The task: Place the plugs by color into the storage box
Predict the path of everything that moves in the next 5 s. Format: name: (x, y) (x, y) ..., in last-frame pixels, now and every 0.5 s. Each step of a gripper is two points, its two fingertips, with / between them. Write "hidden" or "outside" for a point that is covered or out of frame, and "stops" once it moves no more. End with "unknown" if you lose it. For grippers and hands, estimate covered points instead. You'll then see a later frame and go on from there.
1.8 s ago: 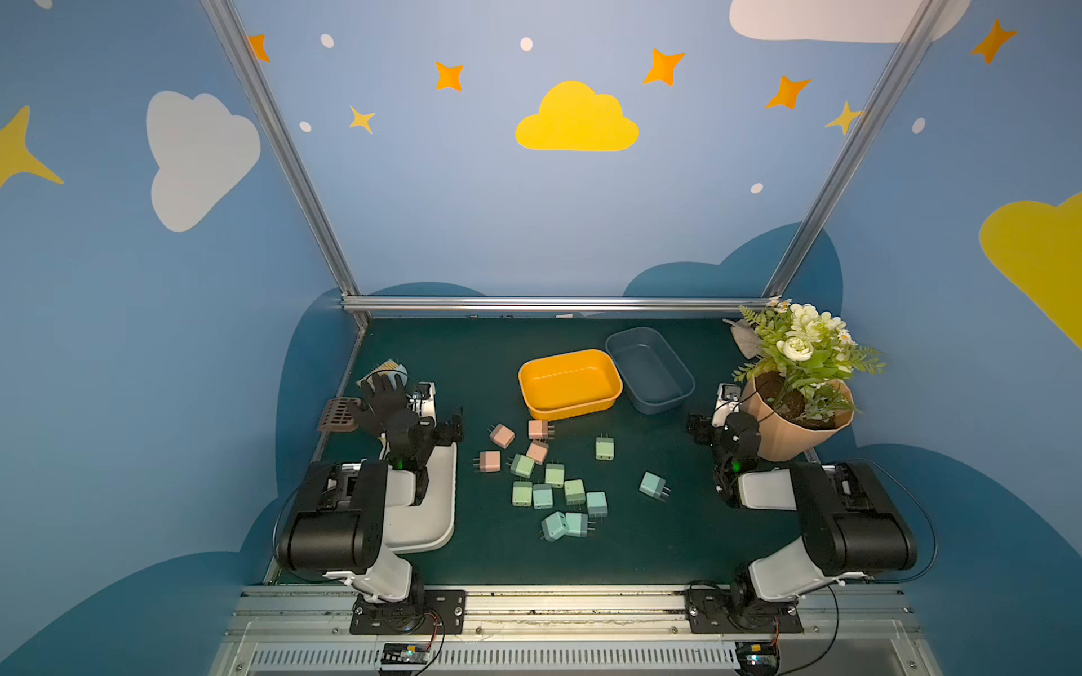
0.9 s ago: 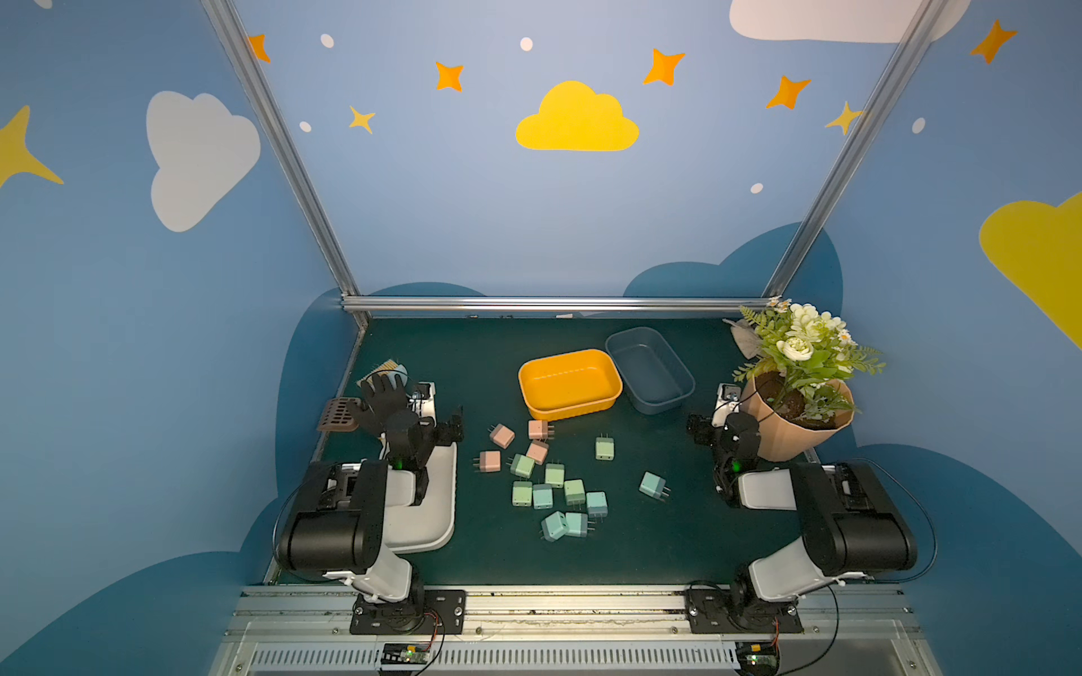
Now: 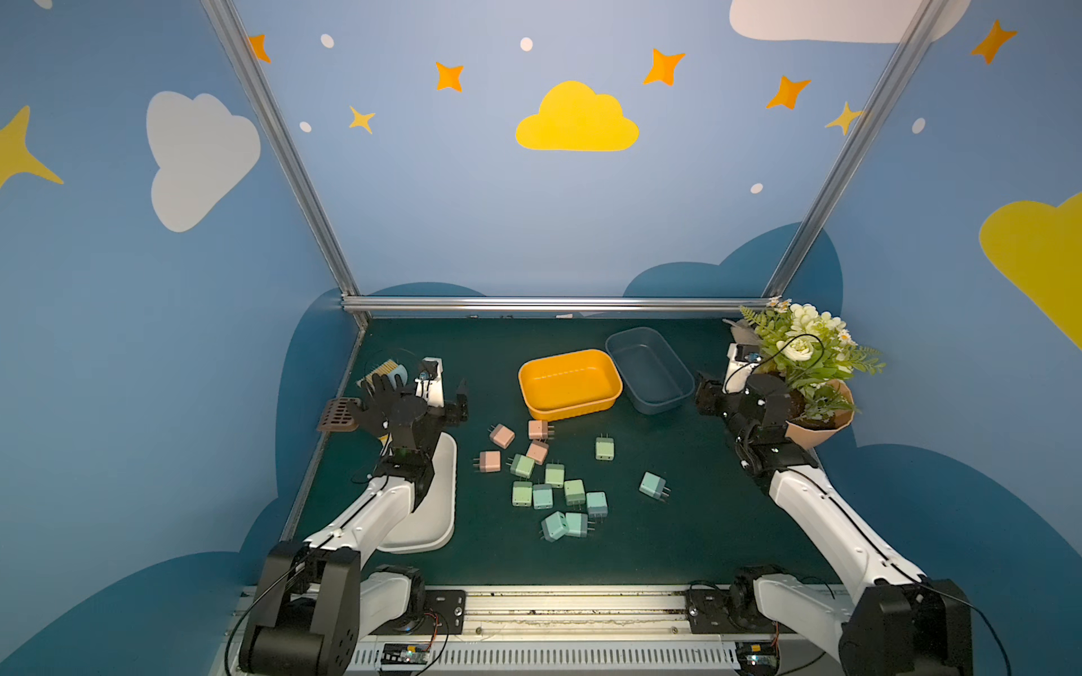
green plug: (604, 448) (604, 448) (604, 448) (604, 448) (604, 448) (604, 448) (605, 449) (605, 450) hidden hidden (593, 395)
robot's left gripper: (425, 379)/(461, 382) (532, 379)/(561, 408) (576, 457)/(576, 501) (591, 488)/(583, 529) (579, 478)/(571, 518) (563, 481)/(556, 522) (561, 479)/(554, 520) (564, 455)/(566, 494) (547, 397)/(565, 427) (541, 394)/(560, 421) (541, 392)/(561, 417)
robot's right gripper: (699, 372)/(724, 375) (638, 417)/(659, 416) (635, 430)/(650, 428) (609, 438)/(630, 436) (599, 442)/(622, 441) (593, 449)/(615, 448) (595, 450)/(613, 449) (598, 439)/(613, 437) (584, 380)/(598, 379) stops

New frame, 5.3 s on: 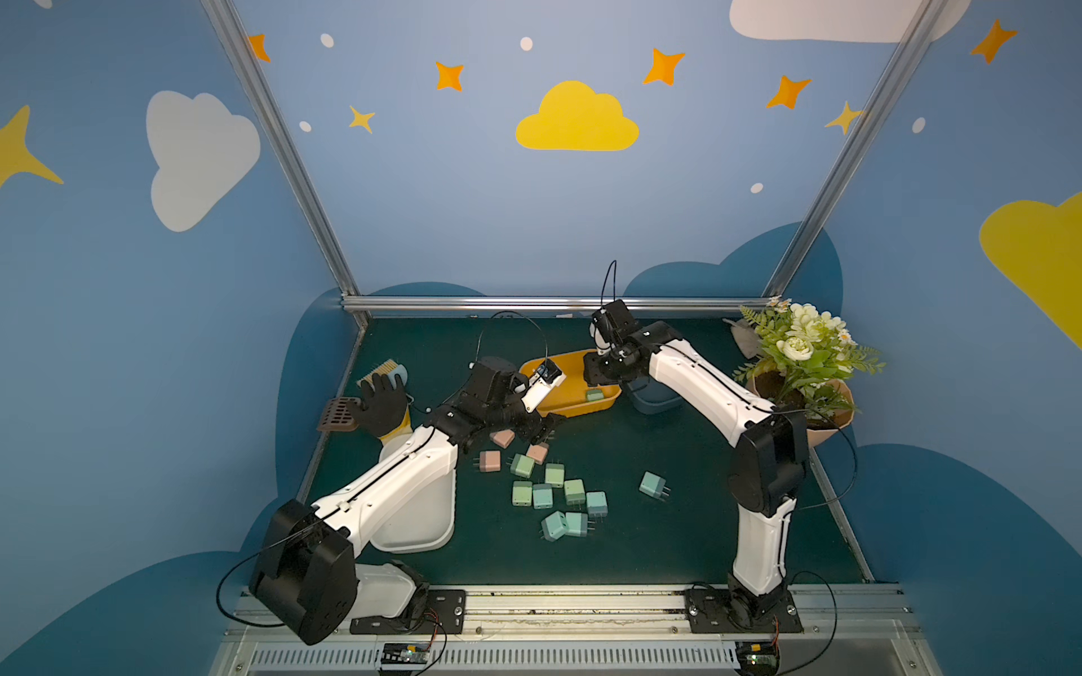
robot's left gripper: (543, 393)/(563, 417) (553, 396)/(572, 423) (546, 380)/(565, 400) (546, 394)/(564, 414) (544, 420)/(558, 445) (564, 450)/(568, 484) (578, 469)/(575, 506) (577, 479)/(573, 518) (582, 477)/(578, 516) (584, 482)/(579, 521) (588, 485)/(583, 524)
robot's right gripper: (586, 376)/(605, 374) (592, 394)/(612, 392) (586, 371)/(603, 370) (585, 400)/(602, 399) (587, 433)/(605, 431) (612, 452)/(633, 453) (633, 479)/(657, 483) (637, 478)/(665, 485) (639, 479)/(666, 488) stops

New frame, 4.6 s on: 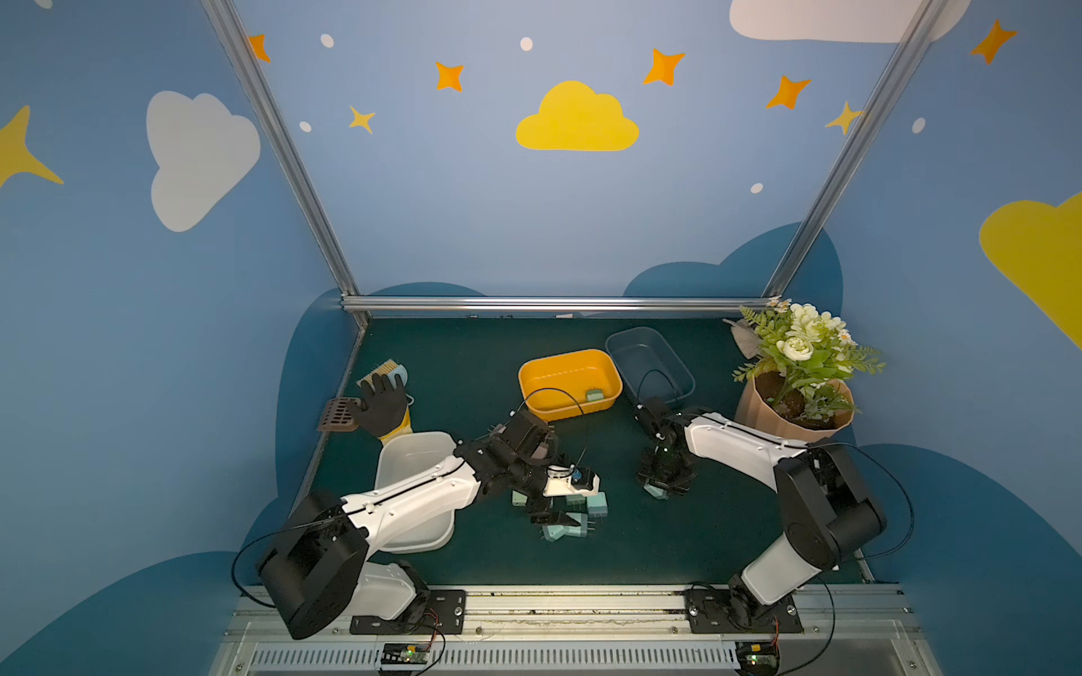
light blue plug: (656, 487) (659, 475) hidden hidden hidden (652, 370) hidden hidden (651, 372) stops
robot's left gripper: (585, 483)/(579, 522) (590, 480)/(586, 519) (613, 408)/(620, 440) (613, 392)/(629, 417) (606, 395)/(625, 418) (601, 395)/(620, 418) (587, 397)/(607, 419) (563, 420)/(583, 442) (544, 417)/(564, 437) (534, 416)/(555, 429) (529, 421)/(550, 431)
robot's right gripper: (645, 484)/(667, 491) (648, 479)/(669, 484) (648, 410)/(668, 413) (651, 374)/(669, 376) (652, 370)/(669, 373) (644, 368)/(663, 372) (645, 361)/(666, 366) (587, 395)/(607, 396) (581, 424)/(597, 420) (586, 437)/(600, 430) (587, 444)/(601, 436)

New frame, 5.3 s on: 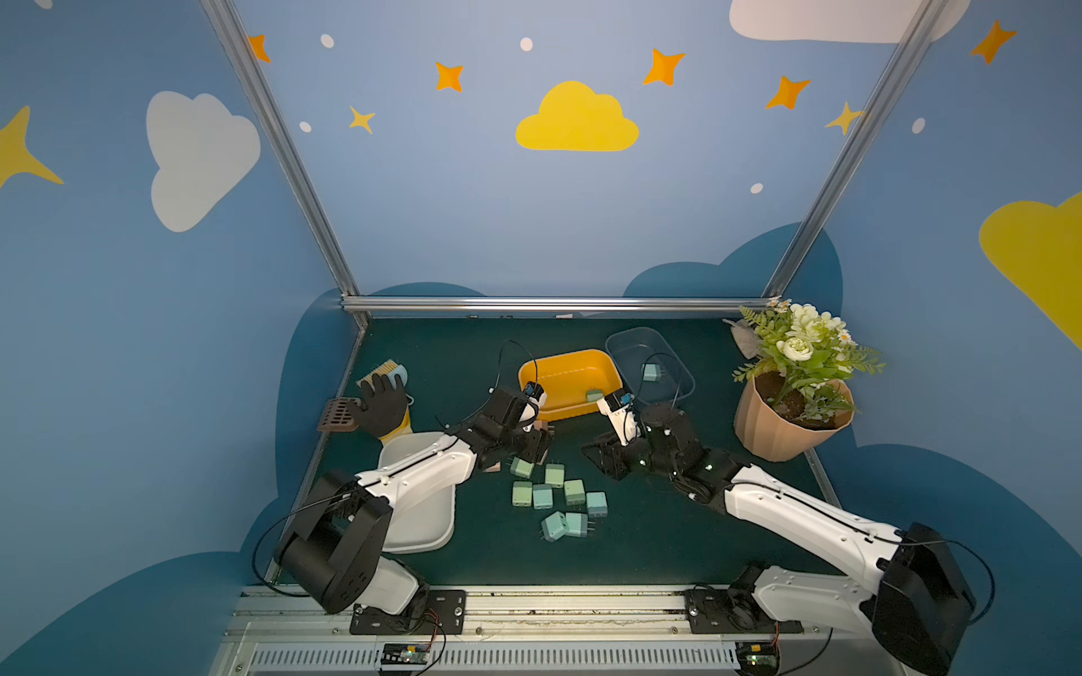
robot's left gripper: (528, 430)/(549, 440) (530, 441)/(550, 450) (530, 448)/(548, 458) (532, 444)/(549, 454) (535, 448)/(548, 456) (537, 444)/(550, 452) (535, 433)/(549, 441) (523, 443)/(538, 449) (506, 442)/(522, 447) (472, 463)/(489, 461) (449, 474)/(466, 468)
robot's right gripper: (582, 448)/(595, 439) (576, 451)/(589, 444) (569, 449)/(581, 442) (566, 451)/(579, 445) (566, 450)/(578, 444) (566, 450)/(578, 445) (557, 441)/(568, 435) (558, 450)/(568, 441) (550, 462)/(558, 452) (527, 486)/(532, 472) (512, 495)/(517, 479)

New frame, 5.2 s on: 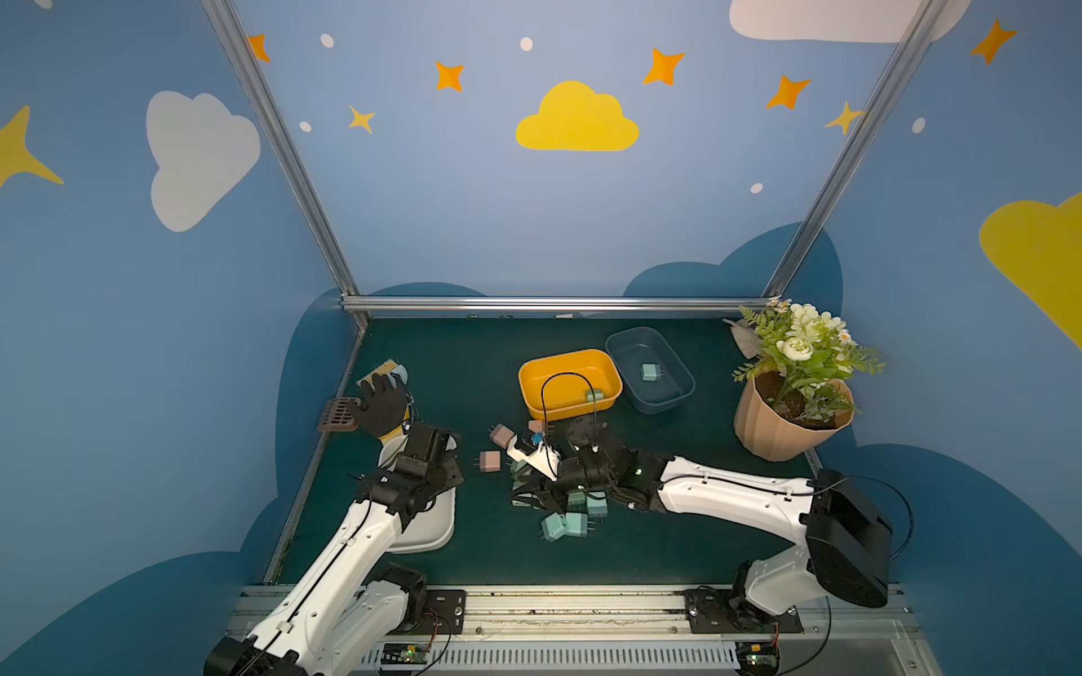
robot's left gripper: (437, 473)/(454, 466) (418, 486)/(433, 475) (419, 488)/(435, 475) (419, 485)/(443, 467) (423, 471)/(449, 455) (464, 430)/(492, 435) (508, 431)/(528, 454) (534, 438)/(543, 470) (544, 463)/(543, 501) (548, 485)/(543, 522) (546, 488)/(540, 525)
robot's right gripper: (510, 494)/(514, 478) (506, 493)/(511, 475) (509, 468)/(516, 455) (499, 466)/(506, 456) (500, 455)/(507, 445) (530, 449)/(539, 440) (562, 452)/(573, 443) (574, 446)/(586, 438) (579, 491)/(596, 483) (581, 505)/(600, 498) (586, 501)/(606, 494)

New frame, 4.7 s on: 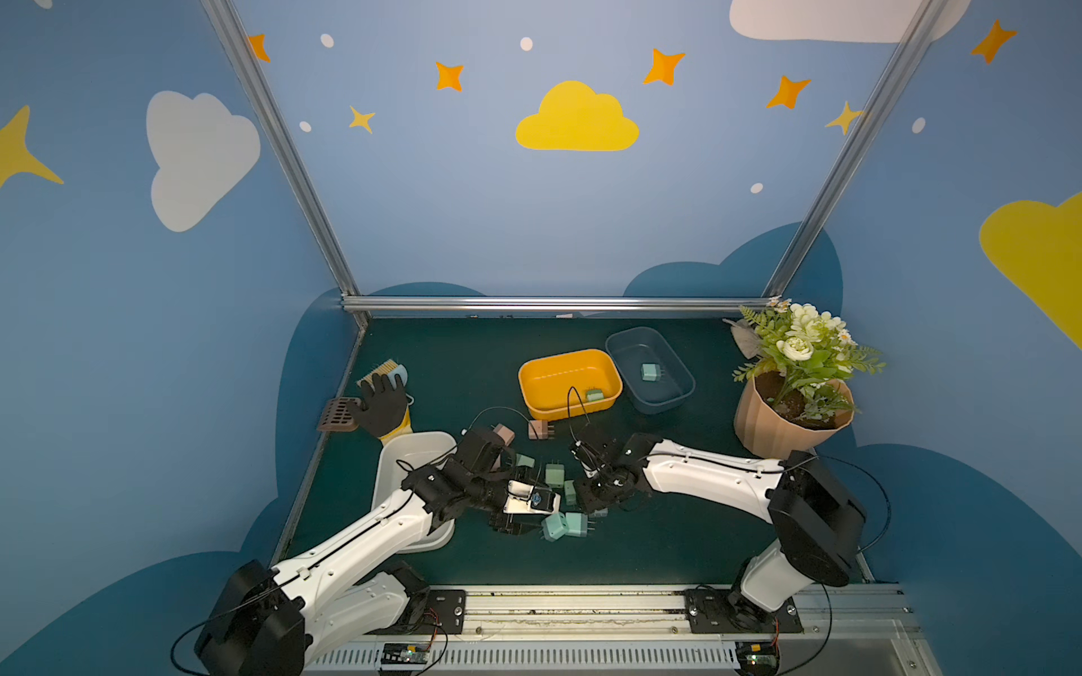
light blue plug: (597, 504) (597, 504) hidden hidden hidden hidden hidden hidden (661, 372) (661, 375) hidden
robot's left gripper: (547, 488)/(542, 524) (546, 489)/(540, 526) (547, 490)/(540, 527) (547, 488)/(540, 525) (561, 449)/(566, 484) (582, 392)/(599, 419) (602, 370)/(619, 395) (599, 382)/(616, 406) (595, 377)/(614, 402) (583, 378)/(604, 401) (568, 379)/(591, 402)
robot's right gripper: (579, 503)/(599, 496) (589, 501)/(609, 494) (591, 511)/(609, 504) (598, 498)/(614, 493) (617, 424)/(634, 421) (644, 368)/(658, 371) (638, 353)/(652, 356) (632, 350)/(647, 354) (626, 348)/(644, 351) (618, 348)/(636, 349) (615, 355)/(633, 356)

